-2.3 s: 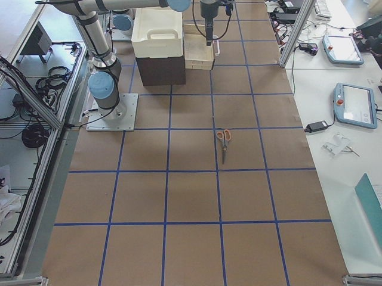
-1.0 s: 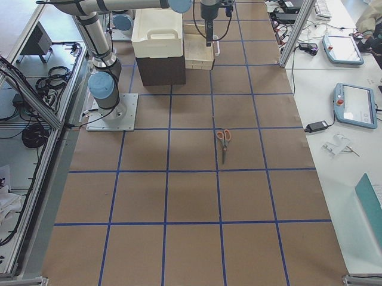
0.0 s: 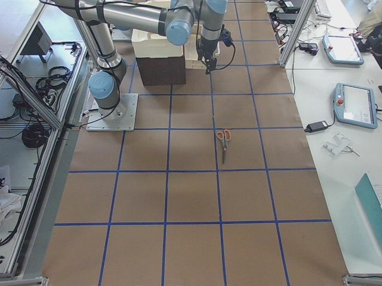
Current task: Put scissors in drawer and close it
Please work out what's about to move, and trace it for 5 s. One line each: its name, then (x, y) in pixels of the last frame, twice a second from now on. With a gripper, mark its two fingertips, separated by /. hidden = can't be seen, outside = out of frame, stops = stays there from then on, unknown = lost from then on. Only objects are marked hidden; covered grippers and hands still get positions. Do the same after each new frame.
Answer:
orange-handled scissors: (224, 144) (224, 144) (224, 144) (224, 144) (224, 144) (224, 144) (224, 144) (223, 144) (223, 144) (225, 144) (227, 136)
left gripper: (208, 74)/(211, 64) (211, 99)/(217, 92) (214, 124)/(222, 119) (216, 138)/(225, 135) (217, 142)/(227, 141) (218, 145)/(229, 145) (220, 146)/(228, 146) (220, 147)/(227, 147) (221, 147)/(226, 147) (222, 147)/(227, 147) (225, 139)/(229, 139)

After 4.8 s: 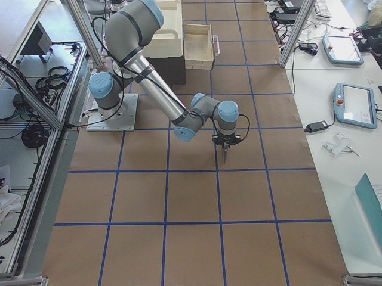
orange-handled scissors: (226, 144) (229, 120) (232, 95) (223, 61) (214, 32) (204, 31) (202, 34) (200, 38) (198, 40) (196, 42) (195, 44)
left gripper: (223, 147)/(228, 147) (227, 123)/(231, 123) (230, 98)/(234, 98) (221, 65)/(225, 65) (212, 35)/(216, 35) (202, 34)/(206, 34) (200, 37)/(205, 37) (198, 40)/(203, 40) (196, 42)/(201, 42) (194, 41)/(201, 41) (193, 37)/(206, 37)

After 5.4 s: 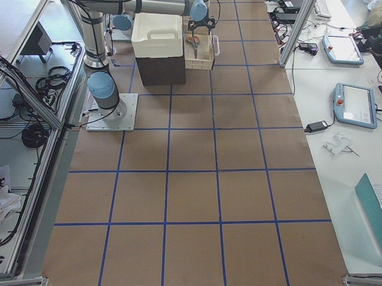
left gripper: (193, 34)/(209, 34) (200, 36)/(216, 38) (206, 39)/(223, 42) (209, 39)/(224, 45) (208, 41)/(219, 45) (209, 47)/(213, 41) (208, 50)/(209, 40) (207, 52)/(208, 42) stops

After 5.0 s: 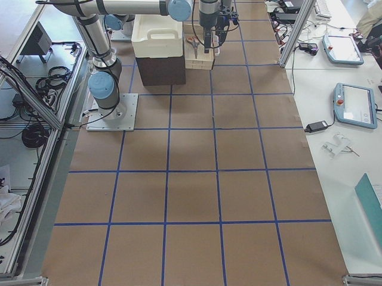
orange-handled scissors: (195, 45) (194, 45) (193, 45) (192, 45) (191, 45) (188, 45) (186, 45) (185, 45) (184, 45) hidden hidden
wooden drawer with white handle: (199, 46) (198, 46) (197, 46) (196, 46) (195, 46) (192, 46) (190, 46) (189, 46) (188, 46) (186, 46) (183, 46)
right gripper: (219, 46)/(219, 41) (218, 46)/(218, 41) (217, 45)/(217, 41) (217, 45)/(217, 41) (215, 45)/(215, 41) (213, 45)/(213, 41) (211, 45)/(211, 41) (210, 45)/(210, 41) (209, 45)/(209, 41) (206, 45)/(206, 41) (203, 45)/(203, 41)

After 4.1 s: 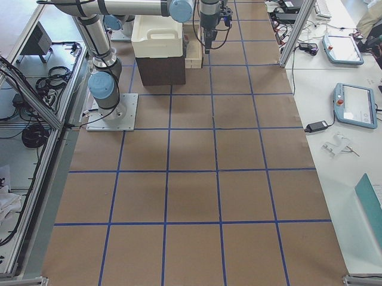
wooden drawer with white handle: (188, 46) (185, 46) (182, 46) (179, 46) (176, 46) (174, 46) stops
right gripper: (208, 45)/(208, 41) (205, 45)/(205, 41) (203, 45)/(203, 41) (200, 45)/(200, 41) (197, 46)/(197, 41) (195, 46)/(195, 40) (194, 45)/(194, 40) (193, 44)/(193, 39) outside outside outside

